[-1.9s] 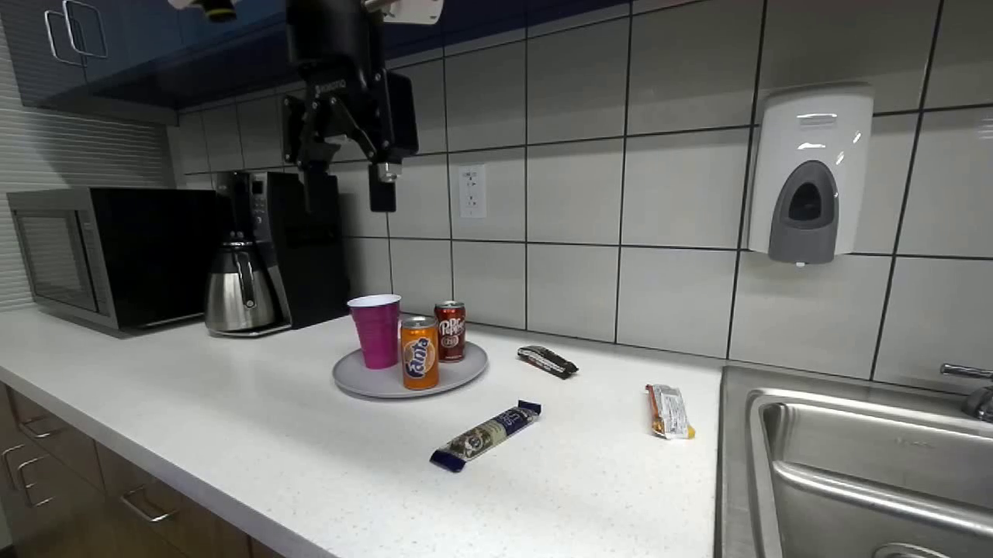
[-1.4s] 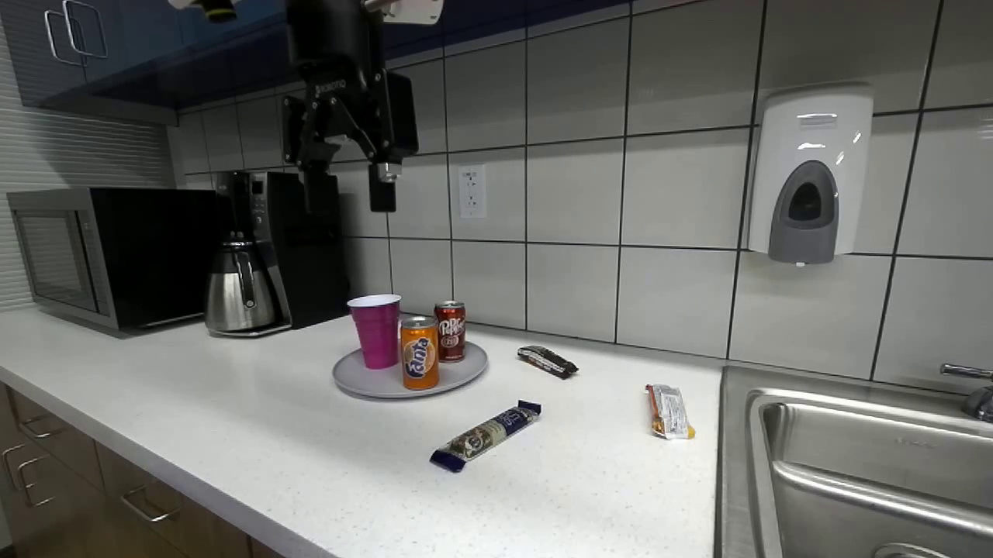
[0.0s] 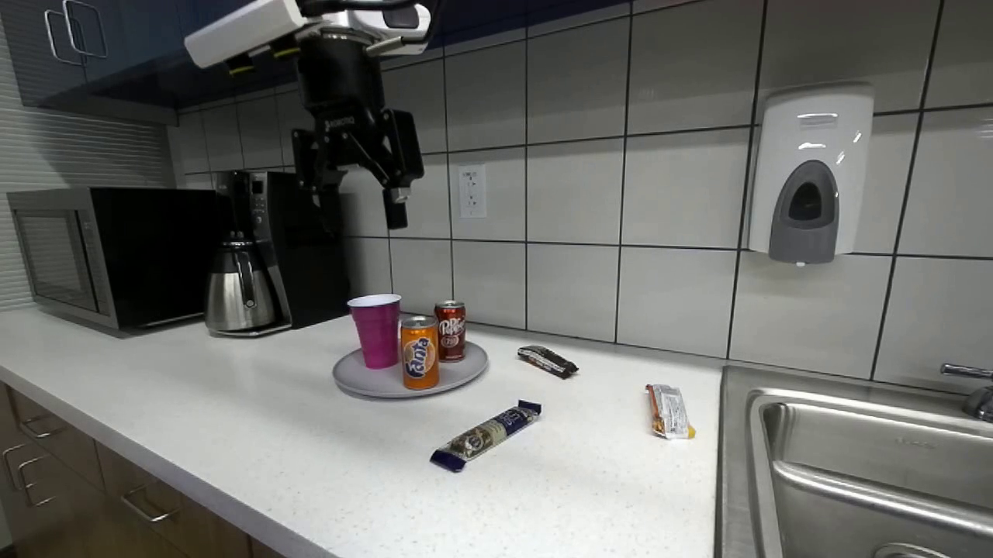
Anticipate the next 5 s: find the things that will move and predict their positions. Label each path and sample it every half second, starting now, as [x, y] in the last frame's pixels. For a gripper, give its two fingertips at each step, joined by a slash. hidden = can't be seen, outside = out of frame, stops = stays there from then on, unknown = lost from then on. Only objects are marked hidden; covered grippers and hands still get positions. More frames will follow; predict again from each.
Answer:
gripper: [400, 226]/[338, 228] [404, 260]/[345, 261] [408, 284]/[351, 284] [419, 297]/[364, 298] [426, 304]/[372, 306] [428, 314]/[376, 315] [434, 325]/[384, 325] [441, 331]/[392, 331] [452, 342]/[402, 340] [453, 342]/[405, 341] [444, 346]/[411, 345]

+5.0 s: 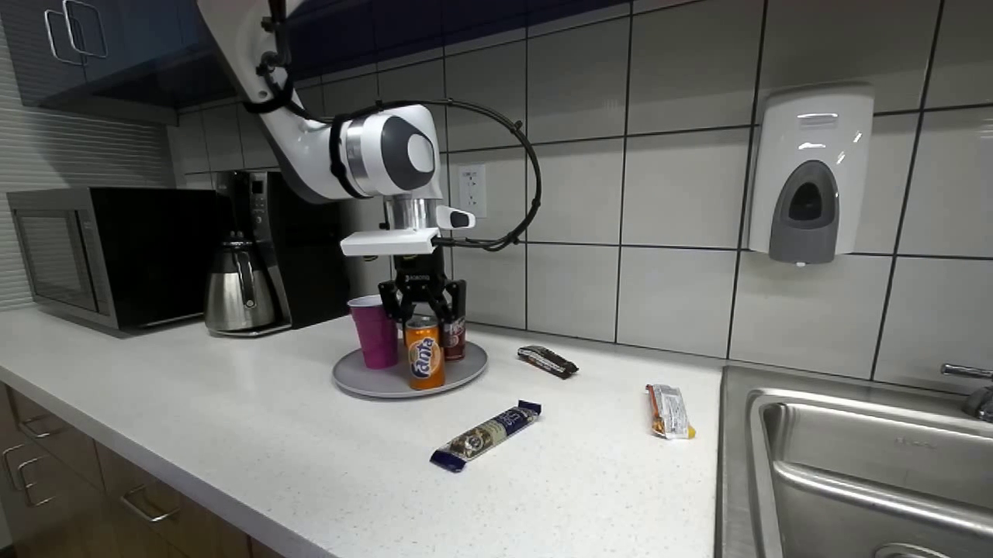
orange Fanta can: [424, 352] [418, 348] [413, 344] [381, 350] [349, 357] [317, 366] [303, 376] [304, 388] [306, 400] stops
gripper: [444, 346]/[411, 345] [440, 341]/[407, 340] [432, 334]/[399, 334] [403, 339]/[369, 339] [372, 344]/[336, 343] [340, 354]/[303, 351] [326, 361]/[289, 357] [327, 374]/[291, 369] [329, 389]/[293, 383] [343, 371]/[291, 363] [353, 339]/[302, 333]

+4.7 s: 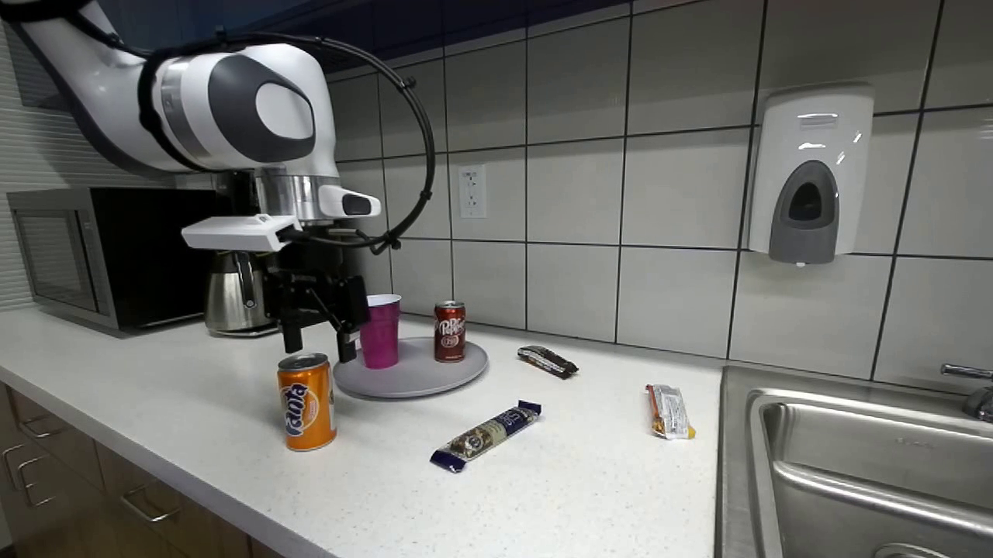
magenta plastic cup: [375, 330] [375, 330] [375, 330] [375, 330] [375, 330] [375, 330] [375, 330] [375, 330] [374, 329] [364, 320] [353, 311]
gripper: [347, 357]/[295, 350] [360, 324]/[309, 319] [372, 303]/[325, 299] [384, 295]/[342, 292] [378, 295]/[341, 291] [397, 302]/[364, 298] [408, 308]/[376, 303] [410, 315]/[384, 311] [400, 317]/[393, 316] [389, 309]/[387, 309] [378, 292]/[376, 292]

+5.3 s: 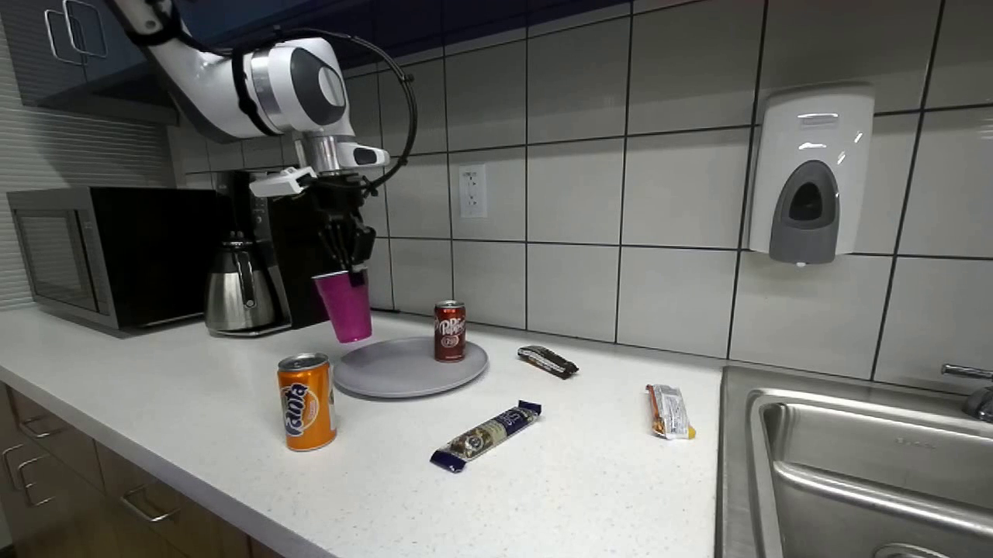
magenta plastic cup: [346, 305] [302, 317] [267, 332] [247, 350] [245, 358] [248, 366] stops
gripper: [359, 284]/[358, 284] [317, 290]/[315, 290] [279, 308]/[277, 308] [264, 324]/[262, 323] [261, 328]/[259, 327] [271, 328]/[250, 323] [288, 309]/[256, 303] [319, 297]/[285, 291] [366, 296]/[330, 290] [393, 307]/[356, 301] [418, 309]/[380, 304]

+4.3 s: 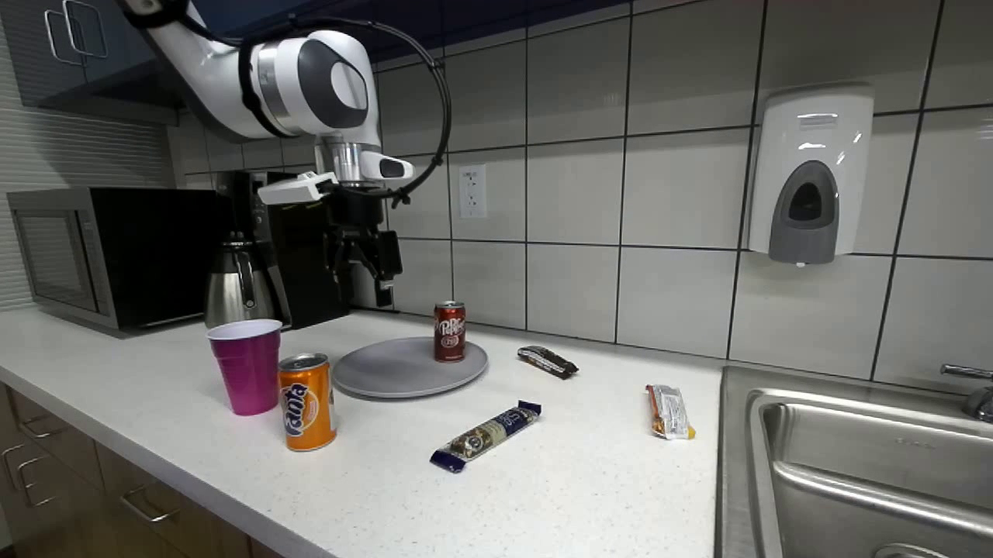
dark red Dr Pepper can: [450, 332] [450, 332] [450, 332] [450, 332] [450, 332] [450, 332] [450, 332] [450, 332] [448, 332] [446, 331] [428, 325]
gripper: [385, 304]/[348, 299] [408, 308]/[371, 303] [435, 314]/[396, 309] [451, 319]/[411, 314] [457, 316]/[417, 312] [462, 321]/[422, 317] [467, 323]/[426, 319] [468, 323]/[431, 320] [464, 326]/[437, 324] [462, 326]/[436, 323] [443, 318]/[416, 316]

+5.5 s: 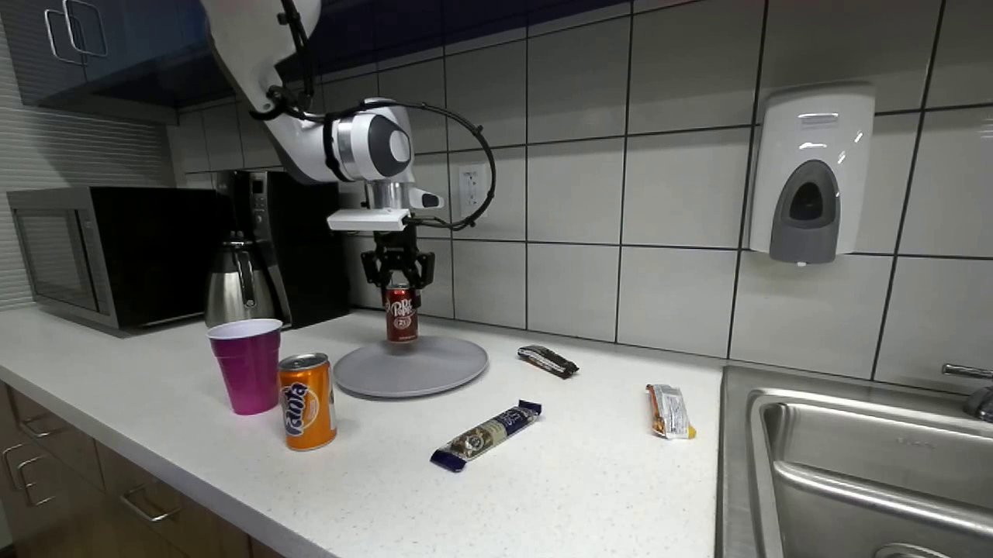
dark red Dr Pepper can: [400, 313] [370, 317] [347, 322] [329, 328] [311, 333] [303, 336] stops
gripper: [417, 308]/[389, 306] [386, 309]/[358, 308] [363, 316]/[334, 315] [345, 320]/[315, 319] [328, 325]/[297, 325] [319, 326]/[288, 325] [324, 322]/[283, 321] [329, 309]/[282, 308] [349, 290]/[304, 290] [379, 279]/[335, 279] [413, 284]/[369, 285]

